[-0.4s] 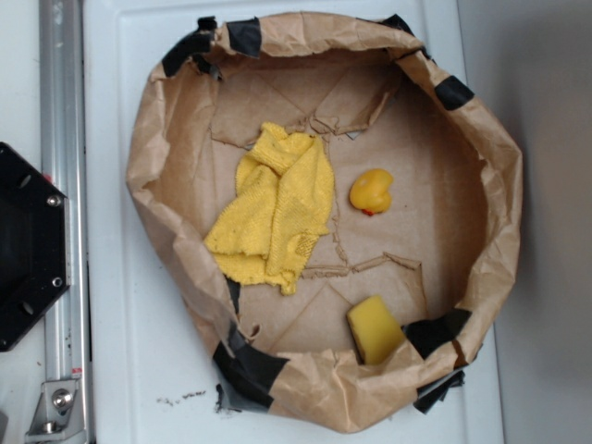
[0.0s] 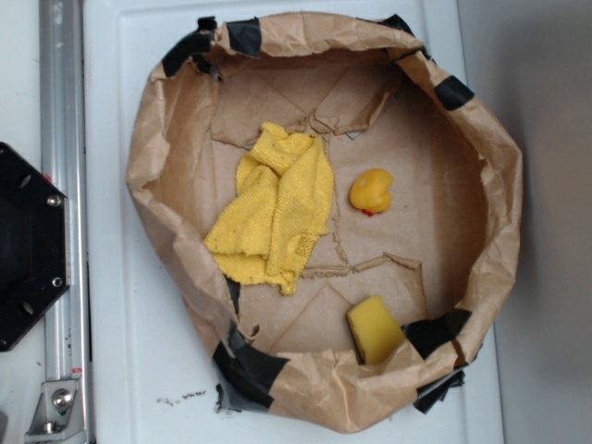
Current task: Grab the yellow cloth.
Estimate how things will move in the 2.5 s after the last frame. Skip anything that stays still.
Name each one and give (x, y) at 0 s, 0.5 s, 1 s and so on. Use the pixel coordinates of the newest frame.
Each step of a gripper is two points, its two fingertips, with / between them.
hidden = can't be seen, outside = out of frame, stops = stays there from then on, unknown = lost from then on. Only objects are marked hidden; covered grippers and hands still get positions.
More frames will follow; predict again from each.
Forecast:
yellow cloth: (275, 209) (275, 209) (275, 209) (271, 202) (265, 191) (261, 181)
black robot gripper: outside (215, 176)/(302, 165) (241, 189)/(319, 178) (259, 192)/(318, 183) (268, 186)/(303, 180) (275, 181)/(291, 178)

